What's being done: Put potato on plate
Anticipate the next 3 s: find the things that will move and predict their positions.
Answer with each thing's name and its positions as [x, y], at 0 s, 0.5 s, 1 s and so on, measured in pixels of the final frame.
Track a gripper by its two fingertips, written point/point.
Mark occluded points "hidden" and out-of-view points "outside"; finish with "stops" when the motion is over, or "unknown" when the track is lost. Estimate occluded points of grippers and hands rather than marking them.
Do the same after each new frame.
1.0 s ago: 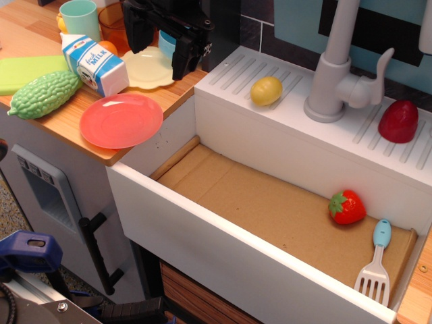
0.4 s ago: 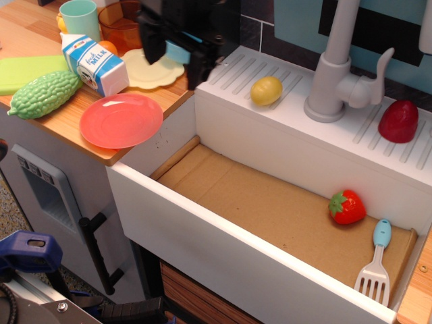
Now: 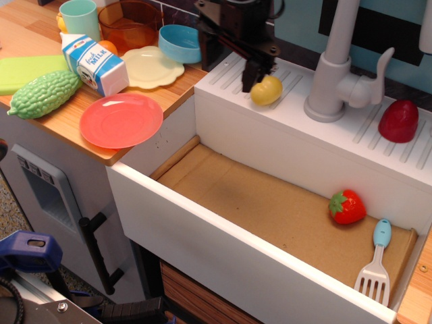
yellow toy potato: [266, 90] [266, 90] [266, 90] [261, 94] [208, 63] [157, 84] [129, 99]
black robot gripper: [207, 70]/[246, 92] [249, 74]/[283, 100] [244, 82]/[277, 107] [245, 96]/[272, 112] [193, 69]/[219, 84] [141, 89]/[169, 105] [112, 105]/[141, 120]

